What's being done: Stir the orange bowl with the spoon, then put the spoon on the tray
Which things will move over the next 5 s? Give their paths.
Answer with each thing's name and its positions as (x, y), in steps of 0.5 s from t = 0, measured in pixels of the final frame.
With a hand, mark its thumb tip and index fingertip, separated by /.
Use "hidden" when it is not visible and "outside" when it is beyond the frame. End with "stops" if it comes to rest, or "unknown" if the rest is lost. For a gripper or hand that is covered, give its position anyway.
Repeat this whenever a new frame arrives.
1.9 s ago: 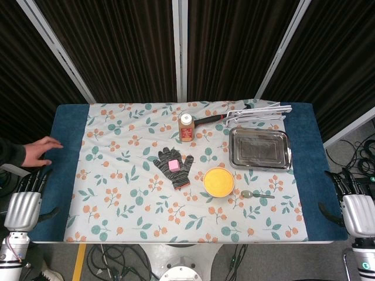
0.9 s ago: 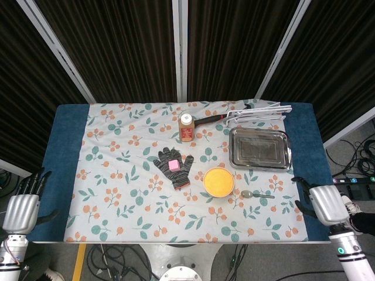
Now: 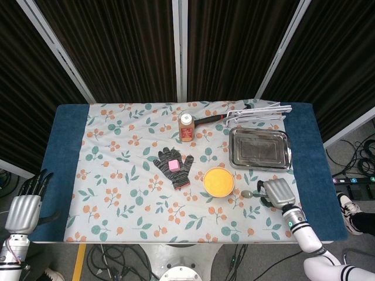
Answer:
small translucent spoon: (257, 195) (257, 197) (247, 192) (230, 181) (222, 179) (221, 179) (221, 179) (222, 178) (224, 173) (222, 172) (220, 174)
left robot hand: (59, 212)/(53, 173) (59, 212)/(52, 173) (58, 213)/(51, 173) (57, 214)/(49, 174) (56, 214)/(49, 174) (57, 215)/(49, 175) (56, 217)/(49, 176) (55, 218)/(48, 177) stops
right robot hand: (261, 198)/(259, 191) (259, 197)/(258, 194) (250, 192)/(249, 188) (232, 182)/(230, 177) (227, 179)/(220, 168) (226, 179)/(221, 170) (226, 179)/(222, 173) (226, 178)/(222, 173) (227, 173)/(222, 167) (223, 171)/(218, 163) (221, 173)/(215, 166)

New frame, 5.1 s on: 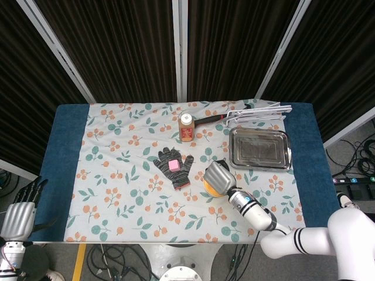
small translucent spoon: (219, 174) (225, 168) (220, 170) (220, 171) (219, 168) (220, 171) (220, 168) (222, 167) (222, 166) (226, 166) (231, 168)
right robot hand: (220, 173)/(214, 167) (226, 167)/(220, 162) (221, 170)/(215, 164) (221, 170)/(216, 164) (221, 167)/(216, 162) (223, 173)/(217, 168) (223, 170)/(217, 165) (224, 170)/(218, 164) (224, 169)/(219, 163) (228, 167)/(223, 161) (233, 167)/(226, 160)

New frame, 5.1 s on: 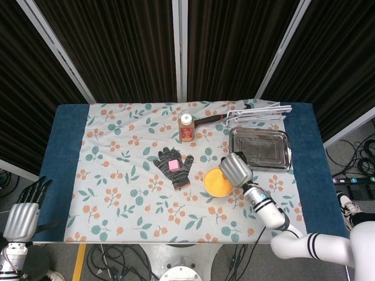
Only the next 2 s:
small translucent spoon: (232, 169) (255, 160) (260, 157) stops
right robot hand: (234, 167)/(227, 160) (257, 160)/(251, 152) (264, 157)/(261, 147) (272, 161)/(270, 141) (298, 184)/(296, 155)

